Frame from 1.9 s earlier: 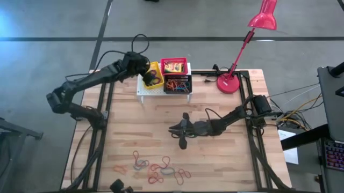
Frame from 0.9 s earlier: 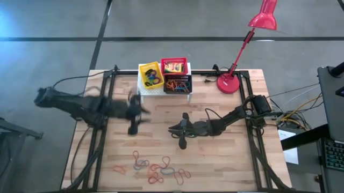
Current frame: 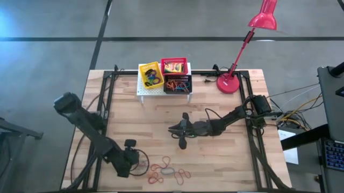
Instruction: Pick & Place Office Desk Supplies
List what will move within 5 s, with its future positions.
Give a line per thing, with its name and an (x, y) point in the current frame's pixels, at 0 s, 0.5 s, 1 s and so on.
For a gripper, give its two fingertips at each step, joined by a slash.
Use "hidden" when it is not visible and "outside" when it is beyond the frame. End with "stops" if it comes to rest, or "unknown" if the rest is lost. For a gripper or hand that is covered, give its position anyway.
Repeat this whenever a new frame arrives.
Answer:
blue rubber band: (140, 165) hidden hidden (169, 107) (179, 85) stops
red rubber band: (182, 176) (182, 176) (182, 176) (182, 176) (182, 176) (182, 176) (182, 176) (182, 176) (183, 172) (183, 140) (180, 100)
robot's left gripper: (137, 157)/(136, 163) (138, 162)/(138, 163) (145, 141)/(145, 141) (169, 95)/(169, 95) (176, 75)/(176, 76) (169, 72)/(173, 80) (163, 100)/(165, 108) (161, 126)/(163, 133) (161, 131)/(163, 138) (153, 126)/(155, 132) (149, 125)/(151, 131)
robot's right gripper: (168, 130)/(168, 128) (168, 130)/(168, 128) (169, 130)/(169, 129) (183, 129)/(183, 128) (192, 127)/(192, 127) (191, 127)/(192, 127) (187, 153)/(187, 150) (186, 174)/(183, 168) (186, 163)/(185, 162) (184, 134)/(184, 134) (181, 89)/(181, 89)

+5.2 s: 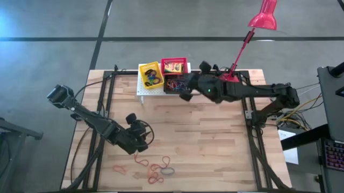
red rubber band: (161, 164) (161, 164) (161, 164) (161, 164) (161, 164) (161, 164) (171, 155) (186, 138) (186, 134) (181, 133) (176, 132)
robot's right gripper: (183, 73)/(183, 73) (180, 77)/(180, 77) (184, 82)/(186, 78) (177, 131)/(177, 126) (170, 163)/(166, 158) (172, 160)/(169, 158) (176, 149)/(176, 149) (189, 129)/(189, 129) (178, 141)/(178, 141) (176, 141)/(176, 138) (178, 142)/(177, 138)

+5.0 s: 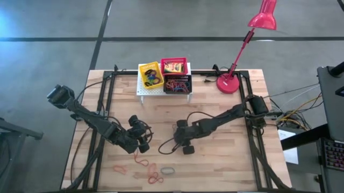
red rubber band: (176, 132) (178, 117) (179, 102) (176, 87) (178, 80) (178, 82) (175, 84) stops
robot's left gripper: (151, 127)/(154, 133) (151, 127)/(154, 133) (152, 128)/(154, 133) (152, 128)/(154, 133) (152, 128)/(154, 133) (152, 128)/(154, 133) (152, 128)/(154, 133) (152, 128)/(154, 133) (152, 128)/(154, 133) (152, 130)/(154, 136) (133, 159)/(131, 165)
robot's right gripper: (178, 142)/(177, 138) (175, 134)/(175, 134) (174, 104)/(174, 104) (178, 79)/(178, 79) (182, 73)/(182, 73) (180, 72)/(180, 72) (177, 82)/(177, 82) (176, 83)/(178, 79) (173, 109)/(174, 104) (169, 139)/(169, 136) (160, 142)/(160, 140)

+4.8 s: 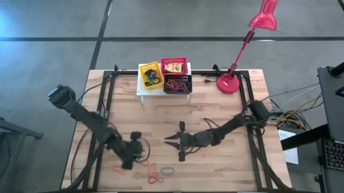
orange rubber band: (120, 169) hidden hidden (139, 158) (158, 137) (171, 98) (175, 83) (177, 85) stops
robot's left gripper: (145, 151)/(143, 156) (123, 166)/(120, 172) (126, 167)/(124, 172) (132, 167)/(132, 168) (157, 139)/(157, 139) (176, 89)/(176, 89) (175, 79)/(175, 79) (175, 79)/(177, 83) (170, 88)/(172, 95) (158, 117)/(159, 123) (153, 136)/(154, 142)
robot's right gripper: (164, 141)/(164, 138) (156, 143)/(156, 141) (154, 144)/(155, 142) (161, 144)/(161, 142) (186, 142)/(186, 141) (192, 134)/(192, 133) (192, 132)/(192, 131) (191, 132)/(192, 131) (191, 132)/(192, 132) (188, 141)/(188, 140) (182, 157)/(181, 151)

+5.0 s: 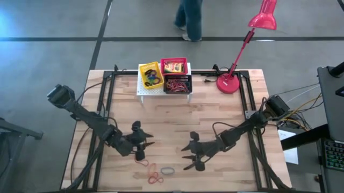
blue rubber band: (167, 171) (167, 171) (167, 171) (168, 173) (168, 174) (169, 177) (170, 175) hidden (173, 148) (174, 121) (175, 85)
robot's left gripper: (153, 136)/(154, 142) (151, 144)/(151, 150) (145, 153)/(145, 159) (144, 152)/(144, 158) (148, 136)/(149, 142) (151, 136)/(152, 142) stops
robot's right gripper: (182, 157)/(181, 151) (171, 180)/(169, 171) (169, 178)/(170, 170) (170, 172)/(170, 171) (166, 151)/(166, 151) (170, 170)/(169, 169) (172, 176)/(169, 170) (172, 175)/(172, 174) (172, 163)/(172, 163) (172, 108)/(172, 108) (175, 85)/(175, 85)

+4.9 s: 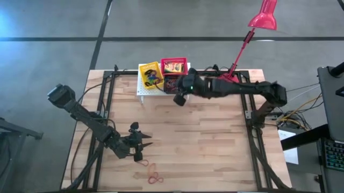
red rubber band: (140, 158) (140, 158) (140, 158) (140, 158) (140, 158) (140, 158) (140, 159) (145, 159) (152, 157) (155, 154) (157, 152)
robot's left gripper: (152, 137)/(152, 143) (152, 137)/(152, 143) (152, 137)/(153, 143) (147, 157)/(144, 162) (137, 162)/(134, 167) (137, 159)/(135, 163) (138, 159)/(136, 163) (139, 161)/(139, 161) (150, 156)/(150, 157) (153, 151)/(153, 151) (155, 150)/(155, 151)
robot's right gripper: (175, 85)/(175, 85) (178, 87)/(180, 83) (180, 106)/(182, 101) (180, 156)/(180, 152) (166, 161)/(166, 157) (160, 161)/(160, 157) (160, 160)/(160, 157) (161, 160)/(161, 157) (157, 154)/(158, 149) stops

